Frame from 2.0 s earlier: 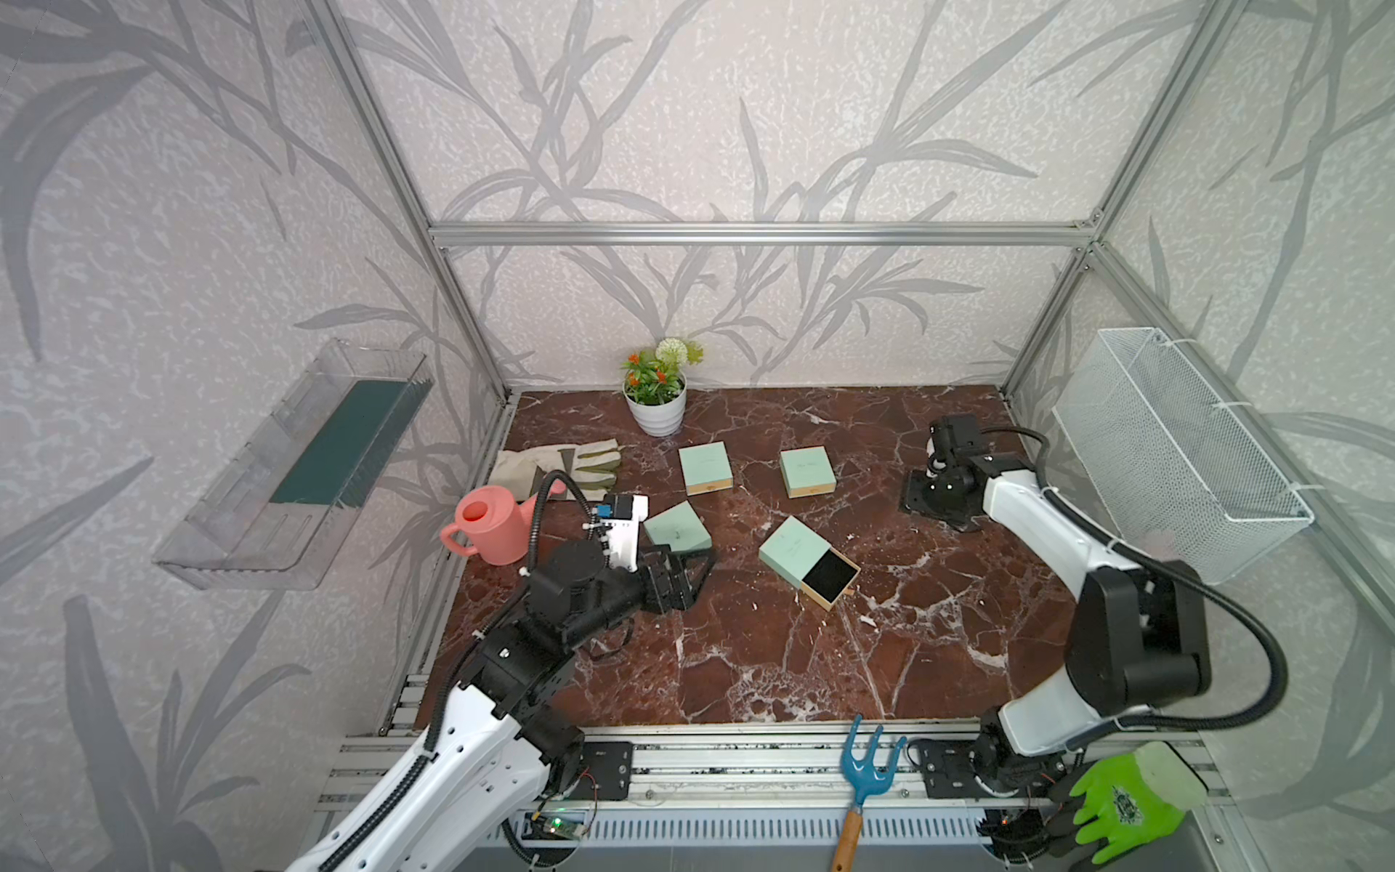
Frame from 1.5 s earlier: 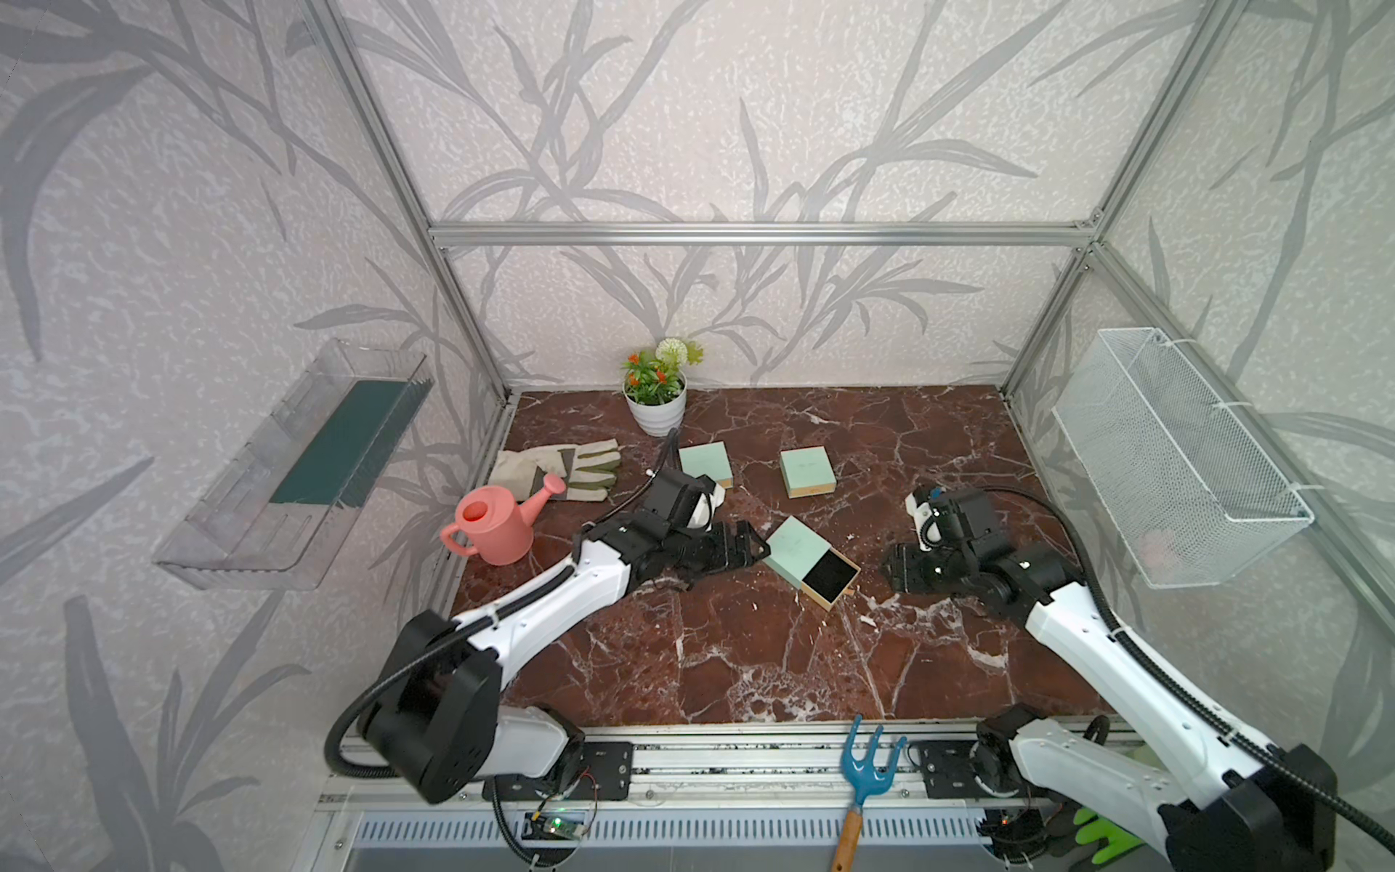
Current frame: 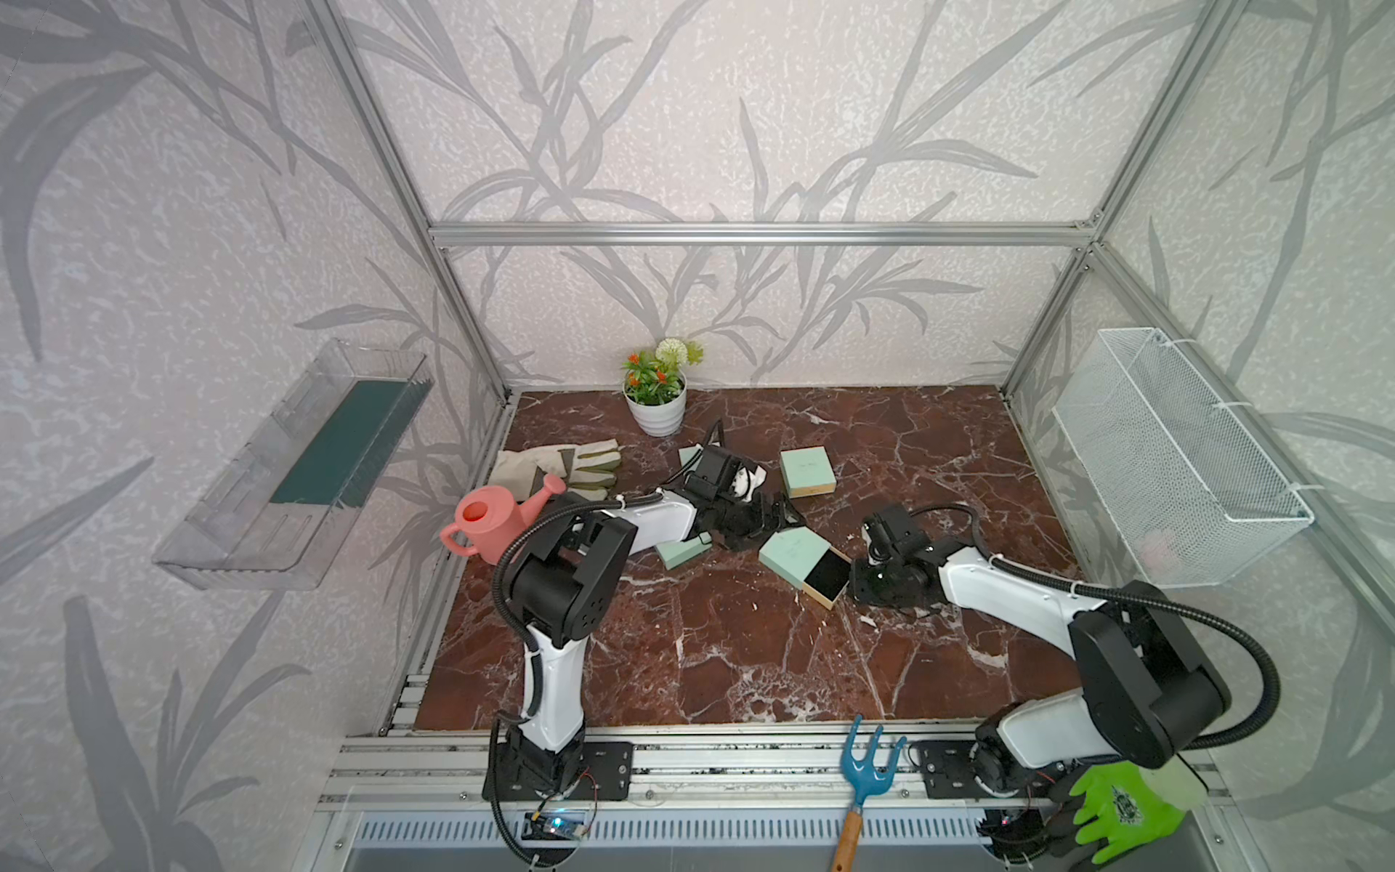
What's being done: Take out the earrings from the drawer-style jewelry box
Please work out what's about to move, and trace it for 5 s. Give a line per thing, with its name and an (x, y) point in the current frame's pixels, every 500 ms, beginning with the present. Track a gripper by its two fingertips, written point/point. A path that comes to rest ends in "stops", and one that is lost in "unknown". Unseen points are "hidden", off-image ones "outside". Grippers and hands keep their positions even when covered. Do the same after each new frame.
mint green drawer-style jewelry box: (806, 562) (803, 560) (800, 558) (800, 557) (800, 556) (801, 556) (806, 555) (812, 554) (827, 548) (857, 534) (872, 524)
robot's left gripper: (772, 539)/(805, 523) (778, 540)/(810, 522) (781, 542)/(813, 524) (777, 539)/(810, 520) (729, 531)/(759, 512) (756, 598)/(788, 580) (745, 582)/(776, 563) (770, 577)/(794, 565) (801, 559)/(824, 548) (834, 539)/(856, 527) (852, 530)/(875, 518)
robot's right gripper: (847, 592)/(865, 594) (841, 587)/(859, 590) (824, 577)/(842, 580) (826, 570)/(846, 573) (821, 555)/(867, 557) (793, 540)/(831, 544) (802, 568)/(836, 576) (798, 541)/(831, 553) (822, 526)/(850, 545) (853, 517)/(881, 541) (871, 496)/(898, 521)

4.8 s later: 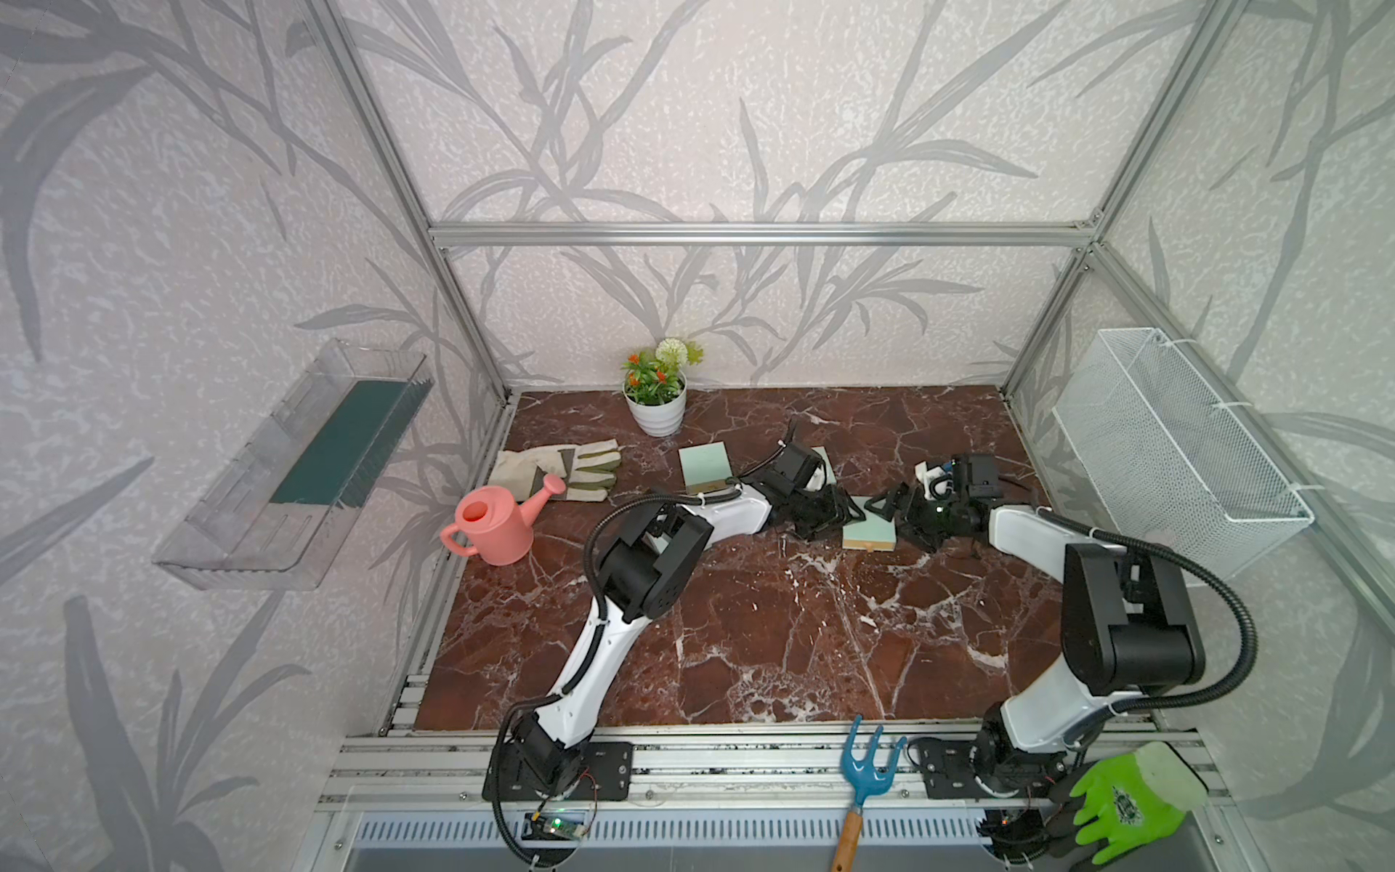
mint green drawer-style jewelry box: (806, 471) (806, 471) (806, 471) (806, 471) (806, 471) (806, 471) (806, 471) (804, 471) (798, 473) (790, 510) (787, 562)
robot's left gripper: (845, 530)/(868, 518) (856, 530)/(878, 518) (858, 531)/(880, 518) (847, 538)/(871, 528) (797, 522)/(825, 508) (777, 483)/(811, 466) (781, 479)/(811, 465) (783, 478)/(805, 467) (776, 479)/(796, 468) (765, 511)/(786, 500) (761, 573)/(785, 566)
robot's right gripper: (864, 506)/(892, 530) (875, 499)/(902, 525) (876, 502)/(904, 529) (880, 495)/(908, 522) (860, 472)/(896, 491) (821, 462)/(853, 479) (808, 451)/(833, 468) (809, 451)/(826, 464) (802, 457)/(817, 467) (792, 502)/(809, 510) (790, 562)/(809, 567)

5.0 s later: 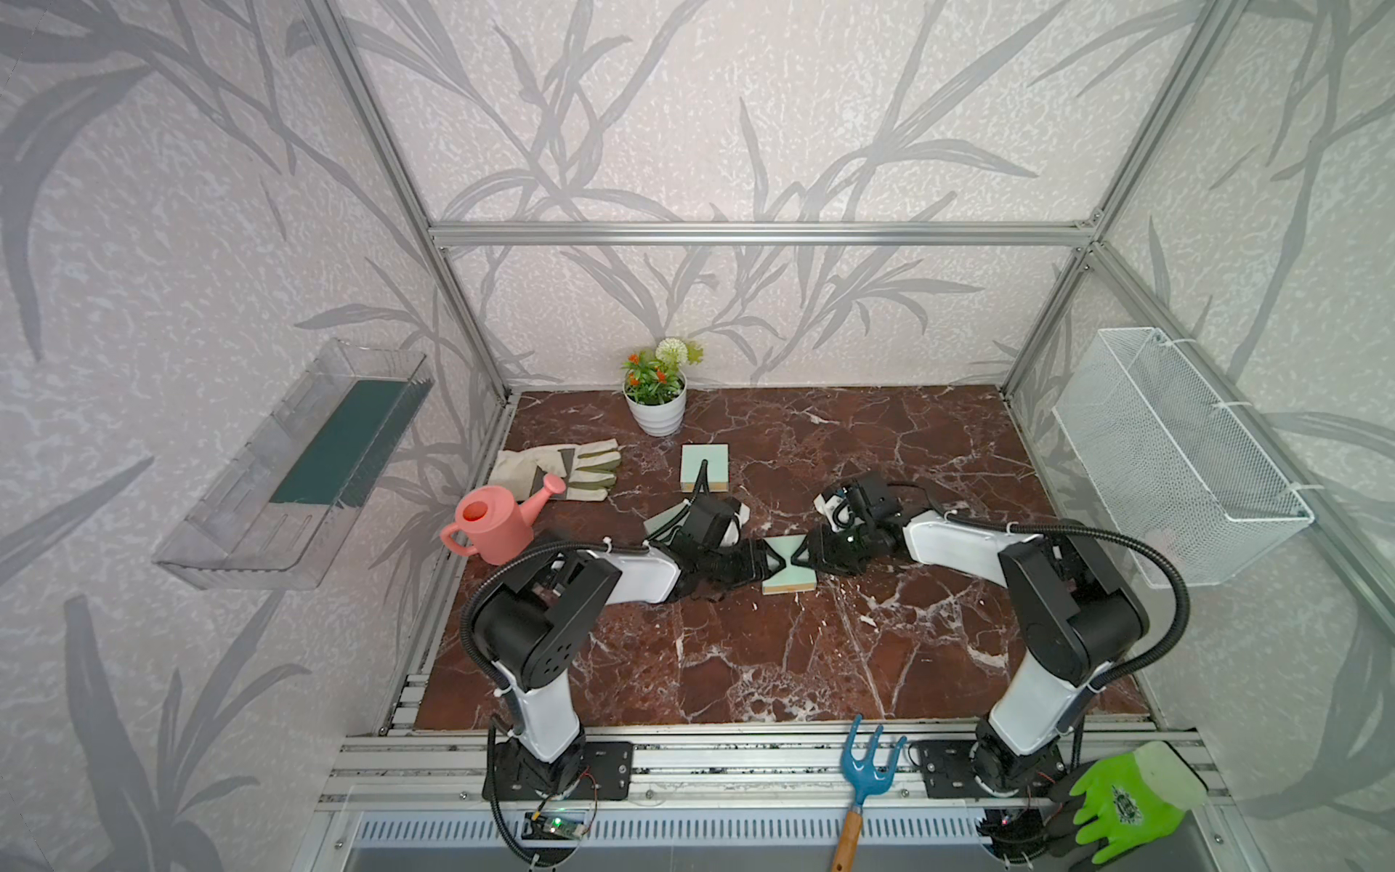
mint green drawer-style jewelry box: (787, 562) (774, 585) (761, 608) stops
robot's left gripper: (761, 573)/(785, 566) (754, 616)/(781, 611) (742, 644)/(771, 641) (702, 609)/(739, 606) (716, 598)/(751, 573) (697, 585)/(729, 557) (723, 599)/(752, 581) (759, 599)/(770, 592) (753, 606)/(759, 602) stops
robot's right gripper: (790, 562)/(809, 567) (777, 584)/(798, 585) (745, 581)/(769, 581) (775, 560)/(812, 560) (786, 614)/(826, 622) (750, 598)/(787, 605) (768, 598)/(800, 605) (790, 618)/(804, 622) (784, 612)/(795, 616) (780, 612)/(789, 616) (777, 612)/(779, 613)

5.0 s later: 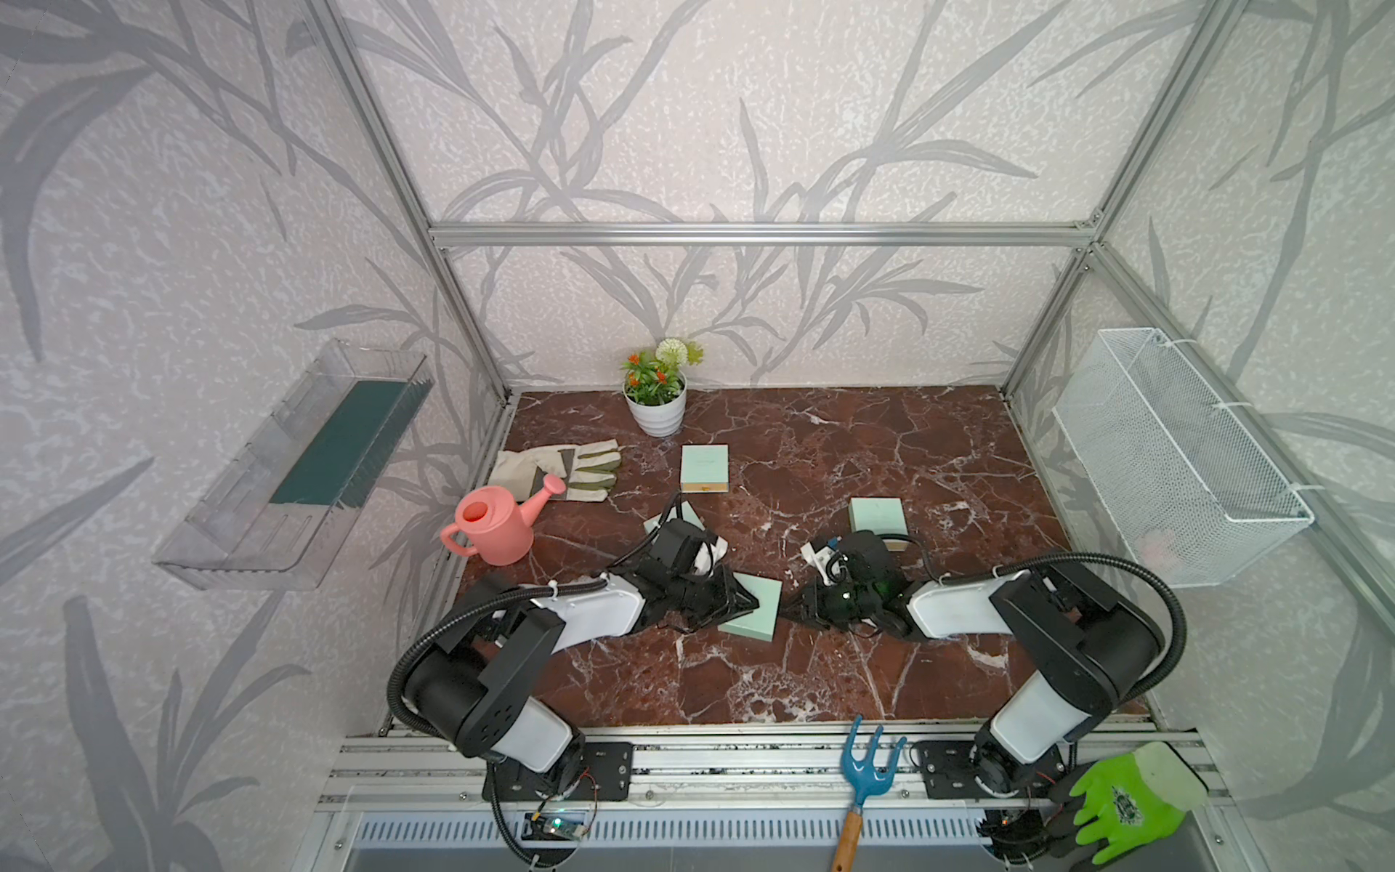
robot's right gripper: (777, 612)/(779, 613) (777, 611)/(778, 612) (789, 613)/(790, 614) (804, 617)/(805, 617) (813, 619)/(815, 620) (817, 623)/(819, 623) (820, 624)/(822, 625) (825, 625)/(827, 626) (829, 625)/(831, 626) (826, 624)/(834, 628) (826, 601)/(844, 603)

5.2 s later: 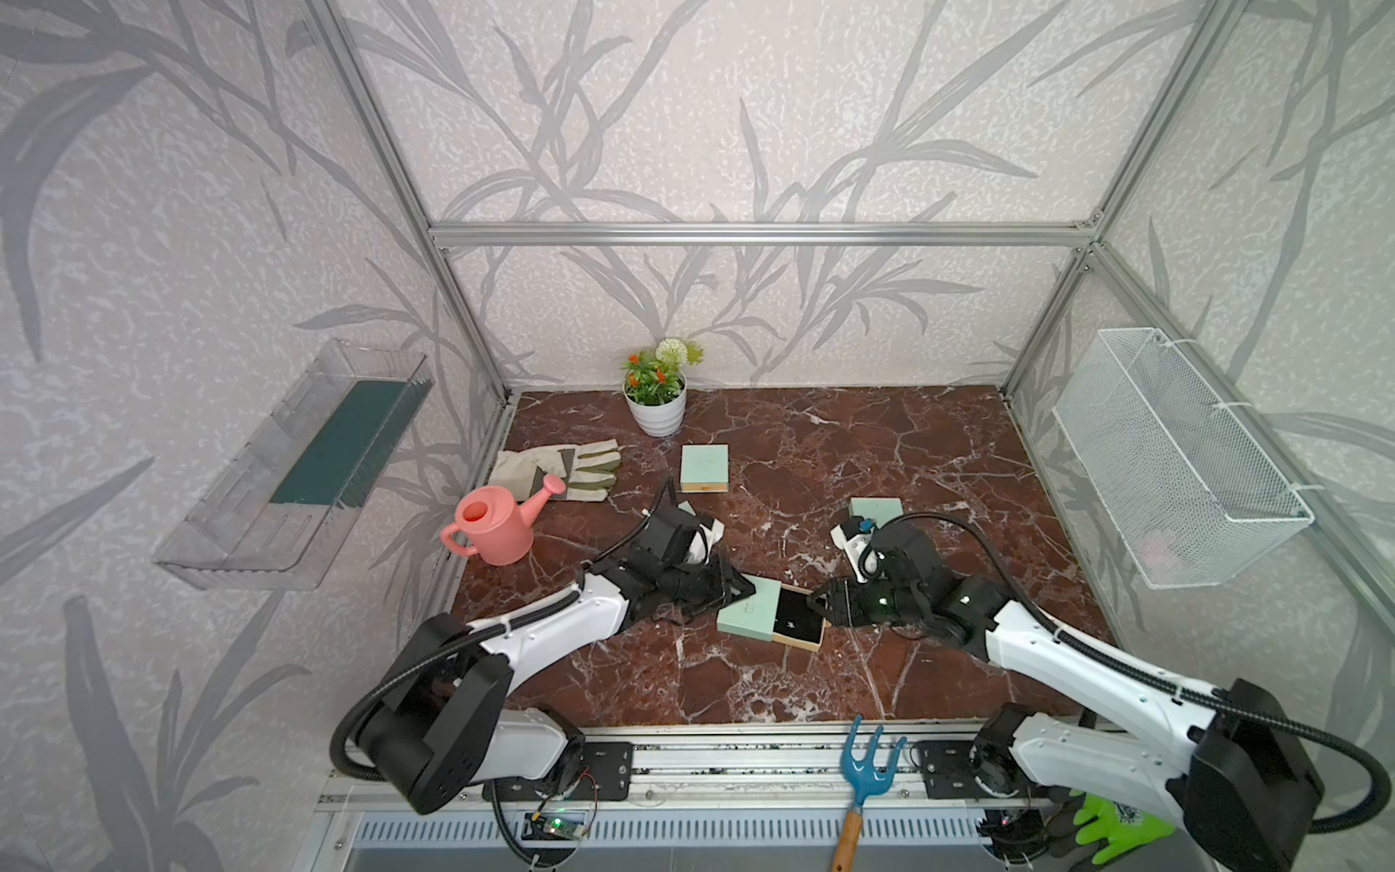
robot's left gripper: (749, 593)/(755, 590) (708, 577)/(745, 568) (696, 580)/(735, 572) stops
robot's right gripper: (809, 601)/(828, 599) (787, 618)/(805, 613) (787, 625)/(798, 621) (790, 628)/(799, 625) (790, 626)/(795, 625) (791, 623)/(793, 622) (790, 596)/(792, 595) (824, 516)/(826, 516) stops

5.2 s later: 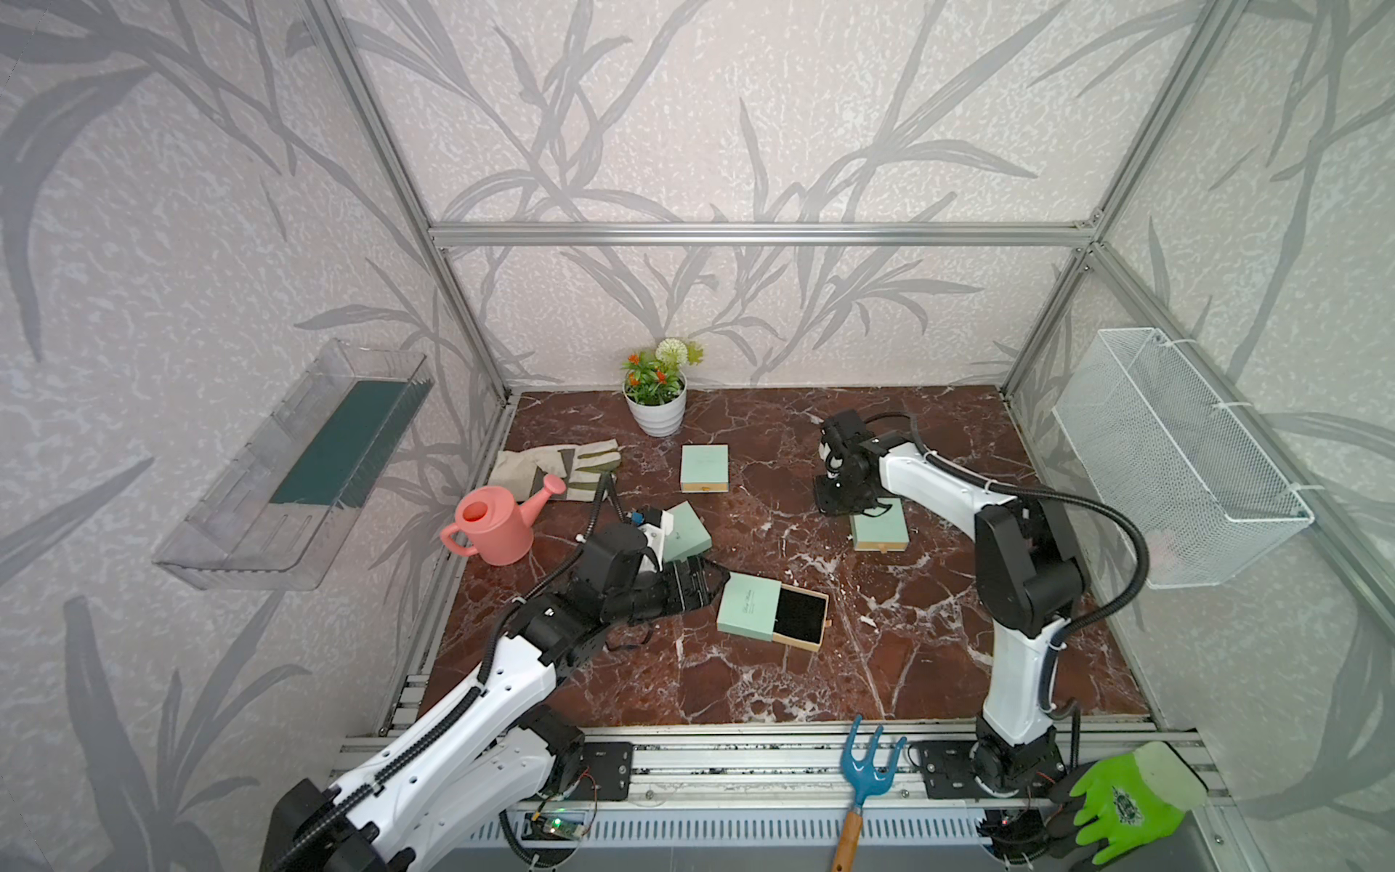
robot's left gripper: (691, 585)/(728, 575) (721, 609)/(756, 597) (739, 626)/(775, 615) (742, 624)/(777, 613) (742, 623)/(777, 613) (741, 623)/(777, 613) (739, 623)/(775, 613) (732, 599)/(767, 595) (677, 595)/(715, 602) (666, 604)/(706, 611) (665, 604)/(705, 611)
robot's right gripper: (821, 509)/(833, 508) (818, 589)/(850, 584) (810, 618)/(839, 616) (818, 623)/(829, 623) (824, 623)/(834, 622) (826, 618)/(834, 618) (837, 614)/(846, 615) (823, 600)/(840, 594) (789, 623)/(798, 606) (794, 630)/(800, 616) (791, 630)/(796, 618)

